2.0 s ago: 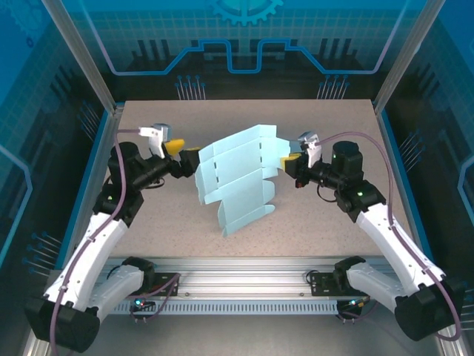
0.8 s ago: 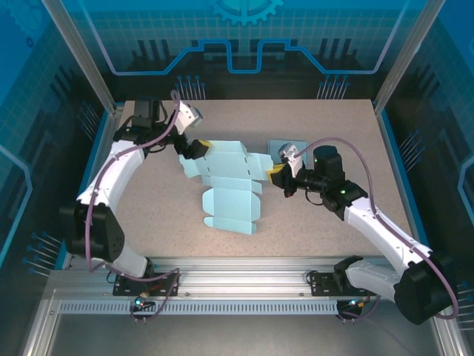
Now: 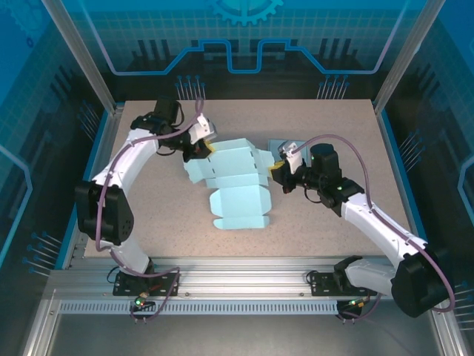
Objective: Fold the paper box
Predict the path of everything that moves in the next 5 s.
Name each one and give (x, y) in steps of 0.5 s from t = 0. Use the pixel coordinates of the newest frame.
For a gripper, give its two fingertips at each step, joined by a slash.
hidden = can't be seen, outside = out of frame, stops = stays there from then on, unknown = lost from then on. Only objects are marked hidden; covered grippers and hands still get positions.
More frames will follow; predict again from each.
light blue foldable paper box: (234, 181) (248, 187) (259, 197) (260, 205) (267, 205) (271, 202) (273, 200) (275, 200) stops
robot's left gripper: (213, 150)/(214, 152) (233, 162)/(233, 163) (244, 169)/(244, 170) (246, 173)/(246, 174) (252, 174)/(252, 175) (255, 171)/(255, 172) (257, 169)/(257, 170) (260, 169)/(260, 170) stops
robot's right gripper: (270, 169)/(270, 169) (294, 173)/(305, 172) (303, 184)/(327, 187) (304, 190)/(321, 195) (291, 175)/(304, 181) (290, 168)/(302, 174) (283, 166)/(290, 170) (288, 166)/(291, 168) (294, 171)/(301, 176) (312, 196)/(316, 199) (307, 192)/(312, 196)

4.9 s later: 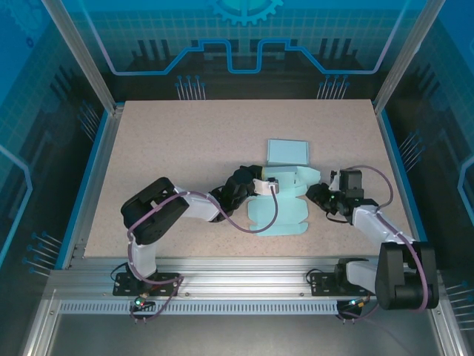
robot's right gripper: (308, 193)/(313, 197) (303, 194)/(308, 198) (293, 185)/(296, 187) (294, 187)/(299, 190) (304, 194)/(315, 200) (301, 195)/(311, 200) (294, 181)/(303, 186) (298, 182)/(309, 187) (293, 180)/(303, 185) (288, 174)/(298, 177) (293, 173)/(308, 178)

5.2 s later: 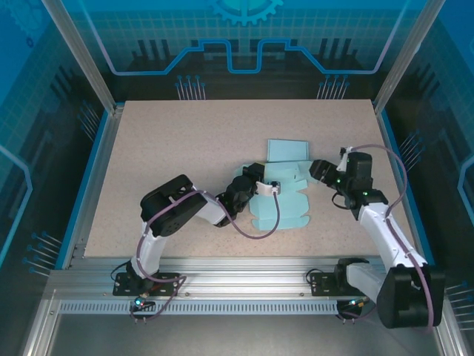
light blue foldable paper box: (278, 193) (275, 193) (273, 193) (271, 193) (272, 192) (272, 192) (274, 190) (278, 189) (281, 188) (285, 187) (287, 188)
robot's left gripper: (263, 165)/(263, 166) (264, 166)/(264, 167) (264, 165)/(264, 166) (262, 163)/(262, 165) (262, 163)/(262, 164) (263, 164)/(263, 165) (264, 165)/(264, 166) (252, 148)/(269, 166) (206, 142)/(234, 149) (218, 160)/(240, 164) (244, 159)/(263, 164)
robot's right gripper: (314, 166)/(330, 173) (320, 154)/(328, 159) (308, 168)/(315, 173) (303, 177)/(311, 182) (295, 185)/(305, 189) (288, 186)/(299, 188) (295, 181)/(297, 181) (298, 179)/(299, 179) (300, 175)/(302, 175) (308, 177)/(310, 177) (310, 177)/(311, 177)

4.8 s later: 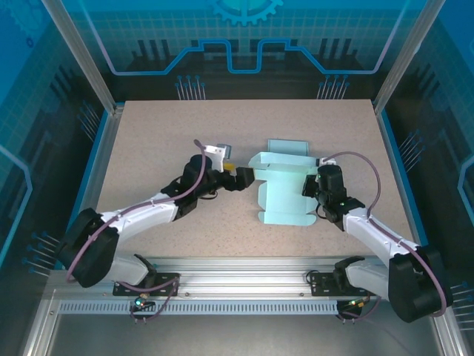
robot's left gripper: (234, 166)/(254, 170) (246, 157)/(266, 159) (245, 160)/(265, 161) (257, 163)/(277, 165) (236, 174)/(256, 176) (248, 193)/(257, 193) (259, 181)/(264, 182) (265, 170)/(270, 171) (271, 167)/(281, 169) (256, 172)/(271, 176) (248, 180)/(271, 184)

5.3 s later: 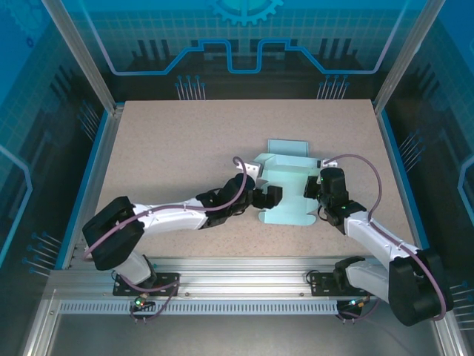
light blue foldable paper box: (287, 188) (287, 188) (288, 189) (287, 189) (287, 189) (288, 190) (289, 191) (287, 188) (284, 183) (275, 178) (265, 181)
robot's left gripper: (255, 183)/(278, 189) (257, 174)/(282, 179) (273, 171)/(292, 179) (262, 177)/(278, 188) (214, 152)/(228, 155) (242, 163)/(254, 170) (258, 169)/(268, 181) (265, 163)/(273, 174) (270, 154)/(275, 159) (262, 147)/(264, 147) (250, 147)/(256, 149)
robot's right gripper: (312, 178)/(313, 178) (312, 178)/(313, 178) (311, 179)/(312, 179) (311, 179)/(312, 179) (311, 179)/(312, 179) (311, 179)/(312, 179) (310, 180)/(312, 180) (309, 180)/(311, 180) (309, 178)/(310, 178) (299, 179)/(300, 179) (288, 185)/(289, 185)

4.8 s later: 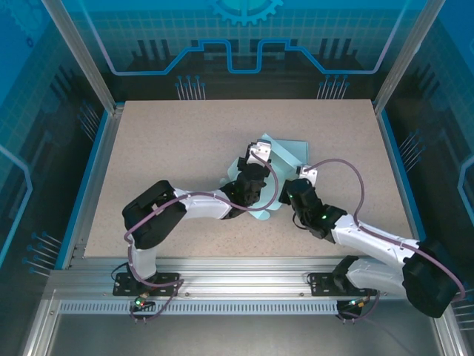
light blue foldable paper box: (265, 177) (265, 188) (265, 195) stops
robot's left gripper: (254, 144)/(257, 145) (237, 147)/(258, 155) (226, 163)/(251, 178) (205, 168)/(230, 175) (204, 170)/(228, 178) (201, 169)/(225, 175) (199, 169)/(221, 174) (206, 183)/(221, 186) (221, 185)/(231, 188) (230, 199)/(238, 201) (250, 222)/(256, 224)
robot's right gripper: (289, 182)/(290, 182) (292, 188)/(293, 188) (290, 191)/(291, 191) (282, 199)/(283, 199) (285, 193)/(286, 192) (287, 195)/(294, 188) (270, 184)/(288, 172) (282, 173)/(313, 164) (309, 213)/(329, 216) (298, 210)/(303, 211) (281, 186)/(284, 187)

